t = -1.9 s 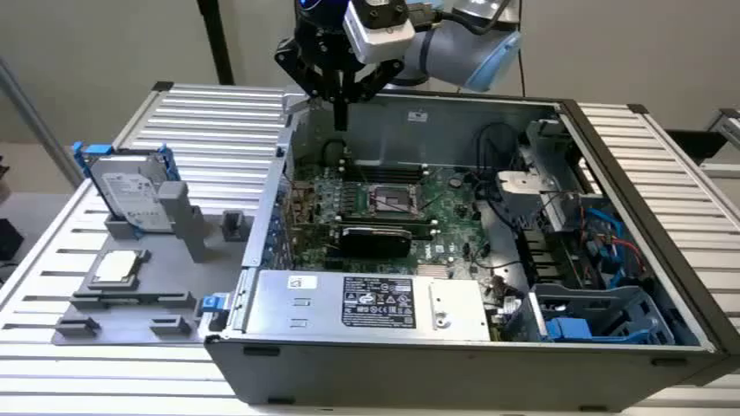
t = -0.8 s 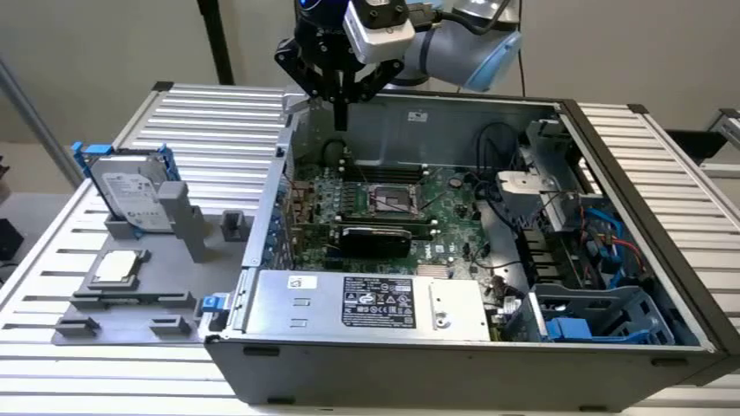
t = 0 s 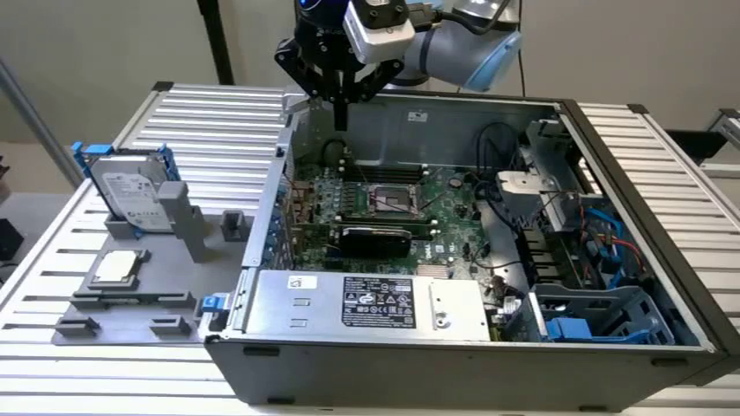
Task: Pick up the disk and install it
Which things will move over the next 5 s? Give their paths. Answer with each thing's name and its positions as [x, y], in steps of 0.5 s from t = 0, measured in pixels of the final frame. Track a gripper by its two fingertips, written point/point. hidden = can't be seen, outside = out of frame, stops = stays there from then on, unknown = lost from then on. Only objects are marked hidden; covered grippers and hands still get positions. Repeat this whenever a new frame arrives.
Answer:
gripper: [367, 132]/[367, 132] [360, 132]/[360, 132] [340, 131]/[340, 131] [319, 131]/[319, 131] [298, 130]/[298, 130] [277, 129]/[277, 129] [256, 128]/[256, 128] [234, 127]/[234, 127] [213, 126]/[213, 126] [192, 123]/[192, 123] [171, 121]/[171, 121]

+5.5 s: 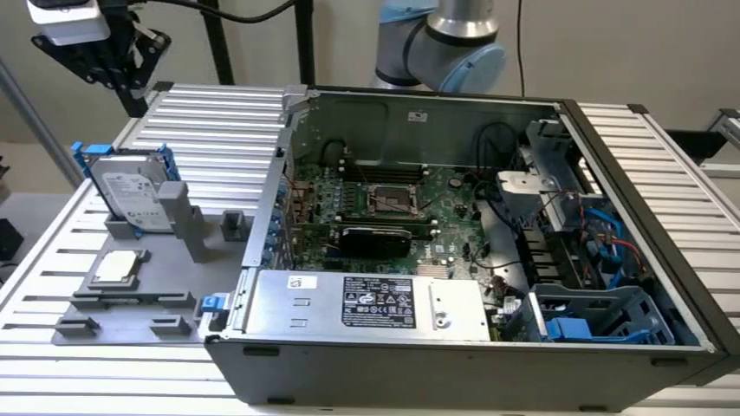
gripper: [150, 118]/[150, 118] [129, 116]/[129, 116] [108, 115]/[108, 115] [91, 116]/[91, 116] [89, 118]/[89, 118] stops

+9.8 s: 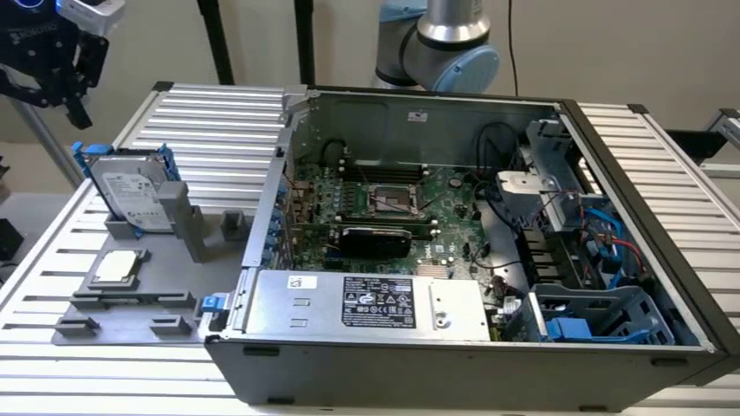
gripper: [85, 129]/[85, 129] [84, 130]/[84, 130] [84, 130]/[84, 130] [84, 131]/[84, 131] [83, 132]/[83, 132] [83, 133]/[83, 133] [83, 134]/[83, 134] [84, 135]/[84, 135] [88, 136]/[88, 136] [92, 138]/[92, 138] [96, 141]/[96, 141]

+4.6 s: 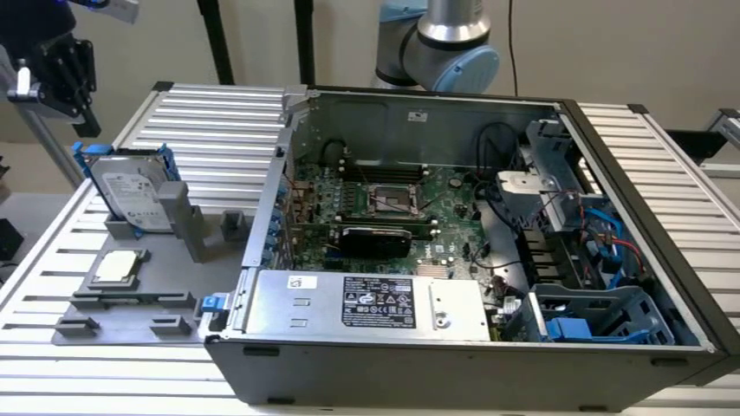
gripper: [93, 139]/[93, 139] [96, 141]/[96, 141] [99, 128]/[89, 149] [102, 110]/[79, 159] [102, 112]/[79, 161] [105, 116]/[81, 165] [107, 123]/[83, 172] [110, 128]/[87, 177] [113, 134]/[90, 183] stops

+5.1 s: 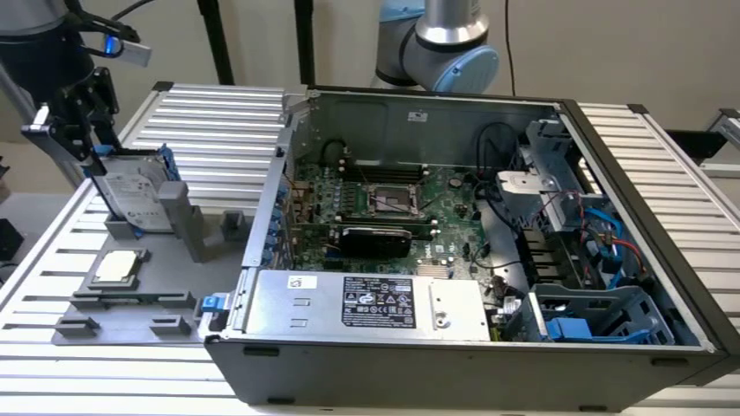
gripper: [114, 137]/[92, 186] [114, 137]/[92, 186] [114, 139]/[92, 188] [114, 141]/[94, 190] [116, 144]/[97, 193] [117, 146]/[98, 195] [117, 146]/[98, 195] [116, 147]/[98, 196] [117, 148]/[98, 197] [112, 178]/[112, 178] [112, 179]/[112, 179]

